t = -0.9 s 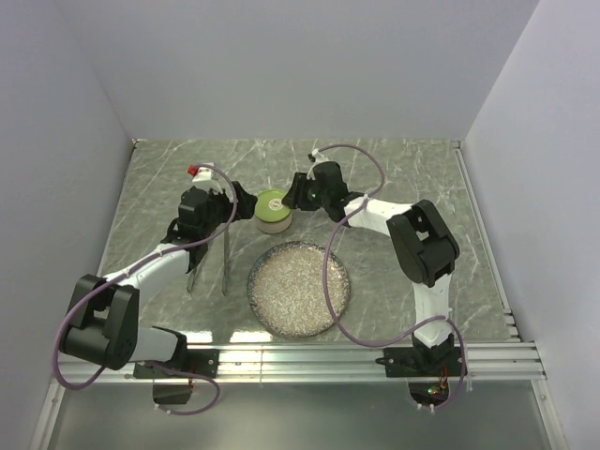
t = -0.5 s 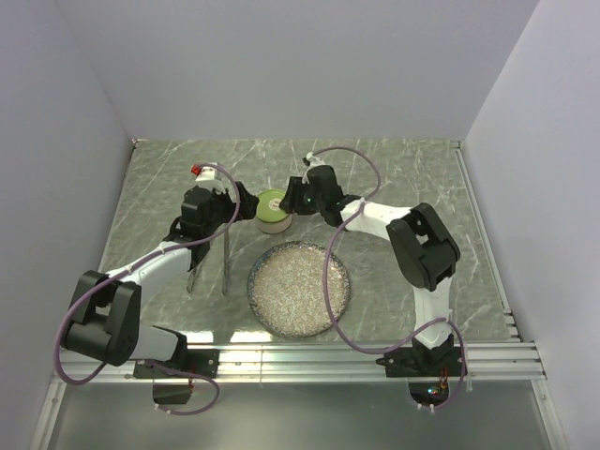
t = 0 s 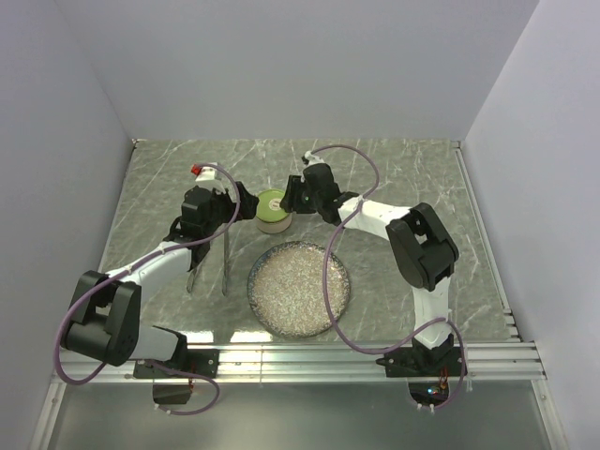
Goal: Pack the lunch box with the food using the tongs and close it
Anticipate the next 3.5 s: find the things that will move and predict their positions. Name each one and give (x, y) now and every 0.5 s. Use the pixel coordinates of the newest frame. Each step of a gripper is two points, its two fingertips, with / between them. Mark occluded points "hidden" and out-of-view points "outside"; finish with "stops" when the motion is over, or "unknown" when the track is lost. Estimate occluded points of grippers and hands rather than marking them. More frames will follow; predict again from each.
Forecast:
robot's left gripper: (230, 200)/(257, 199) (230, 199)/(257, 198) (230, 198)/(256, 197) (229, 197)/(256, 196) (219, 187)/(248, 185) (190, 198)/(220, 192) (181, 211)/(210, 202) (181, 211)/(211, 203)
robot's right gripper: (282, 205)/(295, 205) (282, 205)/(295, 206) (281, 207)/(295, 208) (282, 208)/(296, 209) (295, 199)/(314, 196) (351, 211)/(374, 210) (369, 215)/(393, 216) (369, 215)/(393, 216)

